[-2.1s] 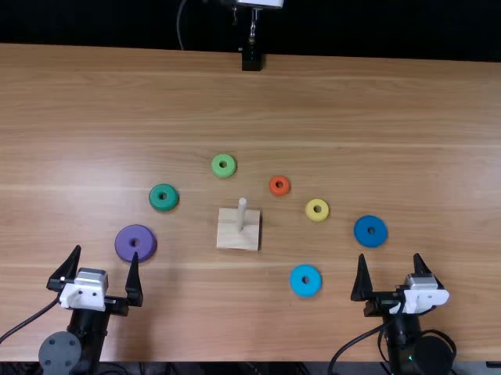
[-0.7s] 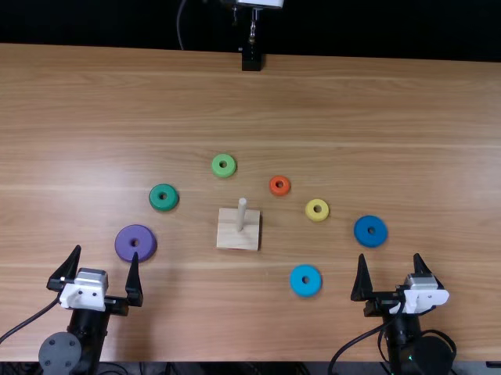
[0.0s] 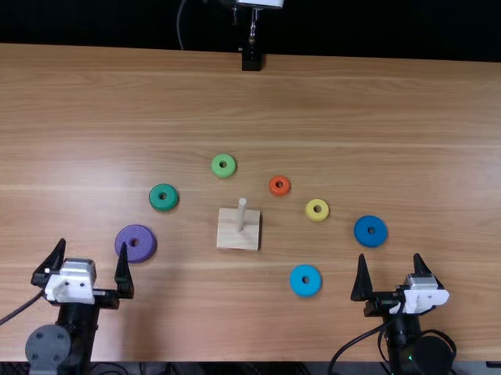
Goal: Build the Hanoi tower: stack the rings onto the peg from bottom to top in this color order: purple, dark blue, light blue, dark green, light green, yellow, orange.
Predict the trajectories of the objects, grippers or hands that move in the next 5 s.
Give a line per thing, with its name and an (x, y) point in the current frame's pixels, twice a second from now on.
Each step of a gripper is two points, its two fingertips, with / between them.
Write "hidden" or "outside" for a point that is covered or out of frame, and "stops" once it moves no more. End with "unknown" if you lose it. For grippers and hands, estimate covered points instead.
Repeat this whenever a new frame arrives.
robot's left gripper: (67, 239)/(124, 242) (81, 219)/(133, 222) (102, 223)/(150, 231) (109, 227)/(155, 241) (119, 229)/(162, 245) (110, 228)/(154, 244) (111, 232)/(154, 247) (112, 234)/(154, 250) (115, 237)/(152, 250) (114, 226)/(152, 242) (151, 202)/(191, 224)

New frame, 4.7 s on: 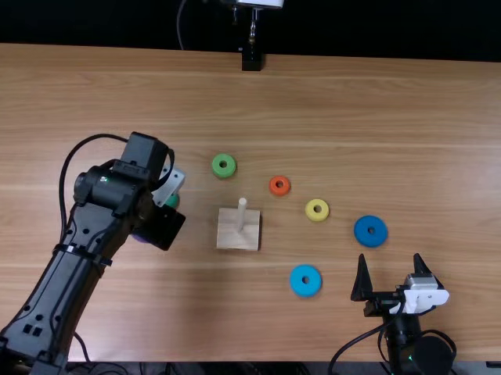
purple ring: (147, 223) hidden hidden (230, 201) (237, 202) (239, 205) (239, 216) (238, 226) stops
robot's left gripper: (132, 211)/(170, 231) (166, 198)/(206, 221) (195, 185)/(233, 210) (217, 187)/(253, 214) (222, 187)/(259, 213) (223, 188)/(260, 214) (222, 189)/(263, 217) (215, 157)/(263, 183) (105, 127)/(169, 139) (43, 191)/(109, 193) (57, 230)/(118, 233)

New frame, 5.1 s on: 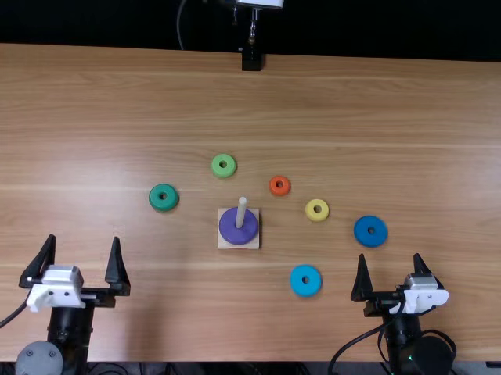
robot's left gripper: (57, 235)/(117, 237) (70, 245)/(125, 247) (73, 247)/(128, 250) stops
robot's right gripper: (362, 254)/(415, 252) (362, 254)/(415, 252) (362, 254)/(415, 252) (362, 254)/(415, 252) (362, 254)/(415, 252) (363, 253)/(416, 251) (383, 237)/(444, 236) (374, 197)/(430, 196) (355, 199)/(404, 199) (353, 210)/(398, 212) (350, 218)/(393, 220)

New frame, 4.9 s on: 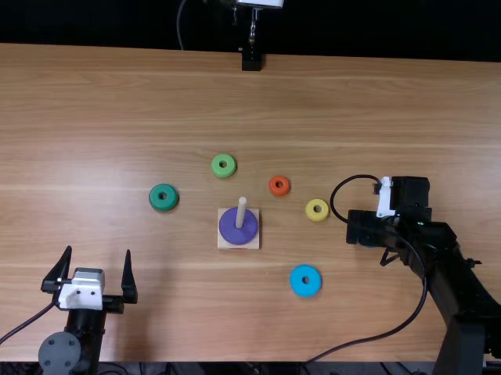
dark blue ring: (370, 231) (370, 231) (370, 231) (375, 227) (365, 204) hidden hidden hidden hidden hidden hidden
robot's right gripper: (349, 222)/(393, 224) (348, 224)/(391, 226) (351, 223)/(388, 225) (356, 216)/(388, 217) (343, 196)/(377, 193) (299, 185)/(334, 173) (263, 182)/(299, 163) (242, 189)/(276, 169) (228, 196)/(261, 175) (222, 200)/(254, 178) (221, 201)/(253, 179)

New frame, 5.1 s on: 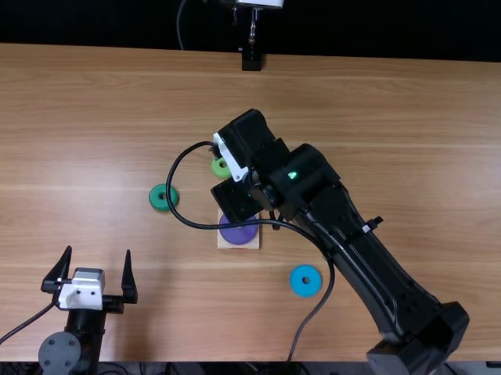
dark blue ring: hidden hidden (243, 204) (241, 213) (239, 221) stops
robot's right gripper: (220, 202)/(252, 180) (218, 203)/(250, 181) (214, 208)/(250, 184) (210, 209)/(250, 181) (203, 207)/(244, 179) (226, 213)/(270, 184) (264, 245)/(307, 219) (281, 278)/(321, 254) (281, 284)/(320, 261) stops

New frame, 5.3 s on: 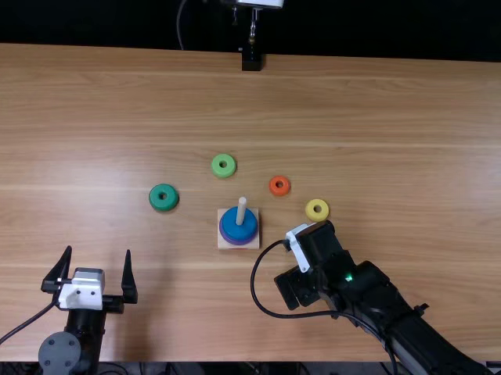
light blue ring: hidden hidden hidden (301, 263) (298, 233) (289, 200) (272, 191) (255, 193) (245, 195) (242, 196) (241, 198)
robot's right gripper: (280, 283)/(318, 260) (281, 288)/(318, 262) (288, 286)/(312, 267) (278, 259)/(302, 239) (282, 241)/(309, 219) (270, 211)/(298, 188) (255, 200)/(282, 176) (232, 204)/(258, 178) (227, 204)/(252, 178) (225, 205)/(250, 179) (221, 210)/(247, 183)

